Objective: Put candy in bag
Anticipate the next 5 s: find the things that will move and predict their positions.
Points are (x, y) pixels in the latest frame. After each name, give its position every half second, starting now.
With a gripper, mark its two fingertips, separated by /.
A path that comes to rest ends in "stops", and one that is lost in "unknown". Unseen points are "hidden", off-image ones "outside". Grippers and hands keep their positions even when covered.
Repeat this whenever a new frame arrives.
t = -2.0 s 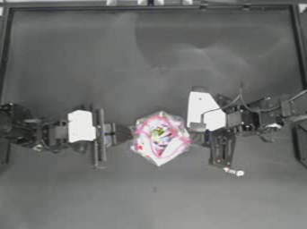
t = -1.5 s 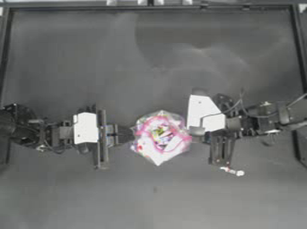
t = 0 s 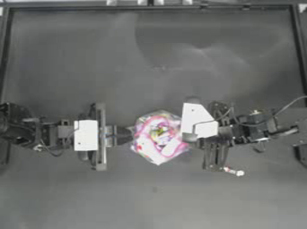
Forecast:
right gripper: (181, 140)/(181, 143) (180, 140)/(180, 143) (180, 138)/(180, 146) (185, 129)/(180, 158) (209, 122)/(204, 152) (225, 134)/(218, 163) (225, 143)/(219, 170) (225, 152)/(220, 175) (223, 157)/(219, 175) (223, 164)/(221, 174) (224, 166)/(223, 170)

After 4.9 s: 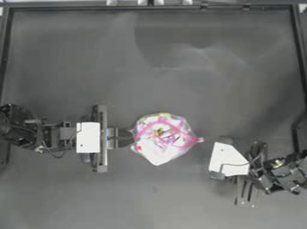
small white and red wrapped candy: hidden hidden (222, 149) (202, 137) (184, 132) (174, 135) (168, 138) (167, 137) stops
left gripper: (137, 136)/(137, 138) (137, 136)/(137, 139) (137, 137)/(137, 139) (137, 138)/(137, 140) (137, 140)/(137, 142) (137, 142)/(137, 144) stops
right gripper: (224, 167)/(223, 171) (224, 162)/(223, 166) (218, 145)/(217, 149) (198, 135)/(197, 139) (180, 129)/(179, 133) (170, 133)/(169, 136) (165, 135)/(164, 139) (165, 134)/(164, 138) (164, 131)/(162, 140) (170, 120)/(165, 146) (181, 109)/(177, 138)

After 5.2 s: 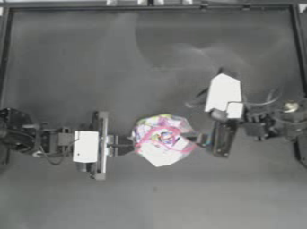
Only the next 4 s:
left gripper: (137, 144)/(137, 146) (136, 143)/(136, 148) (136, 126)/(135, 157) (133, 126)/(132, 156) (121, 121)/(120, 152) (104, 117)/(103, 147) (94, 115)/(93, 145) (85, 113)/(84, 143) (80, 112)/(79, 142)
right gripper: (186, 105)/(181, 135) (198, 103)/(192, 134) (199, 103)/(193, 135) (200, 103)/(194, 135) (205, 103)/(200, 136) (213, 105)/(209, 137) (217, 104)/(214, 135) (222, 102)/(218, 134) (224, 101)/(221, 133)

